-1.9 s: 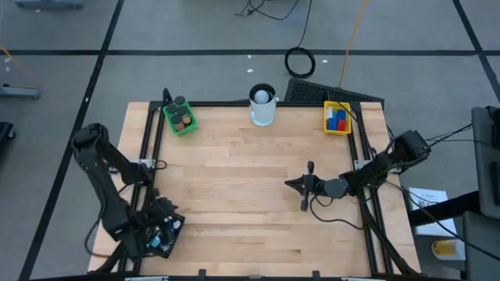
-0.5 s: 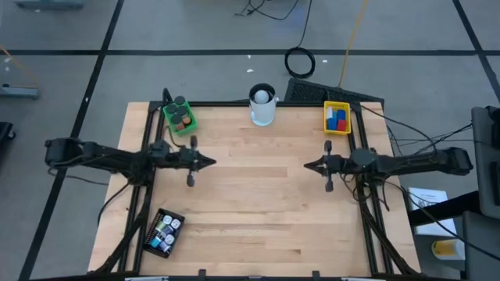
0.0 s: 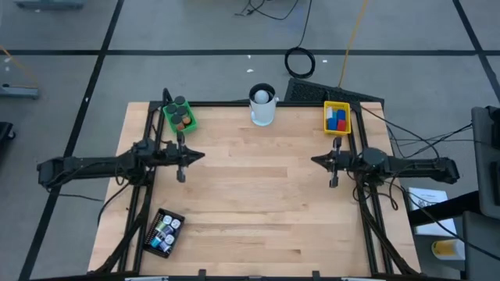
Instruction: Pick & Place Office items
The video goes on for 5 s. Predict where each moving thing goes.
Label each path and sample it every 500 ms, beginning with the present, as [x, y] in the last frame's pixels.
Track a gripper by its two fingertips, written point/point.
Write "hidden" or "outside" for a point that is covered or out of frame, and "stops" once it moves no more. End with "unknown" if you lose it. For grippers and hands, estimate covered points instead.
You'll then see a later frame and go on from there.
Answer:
robot's left gripper: [206, 155]/[206, 155] [197, 146]/[198, 146] [196, 147]/[196, 147] [195, 144]/[195, 144] stops

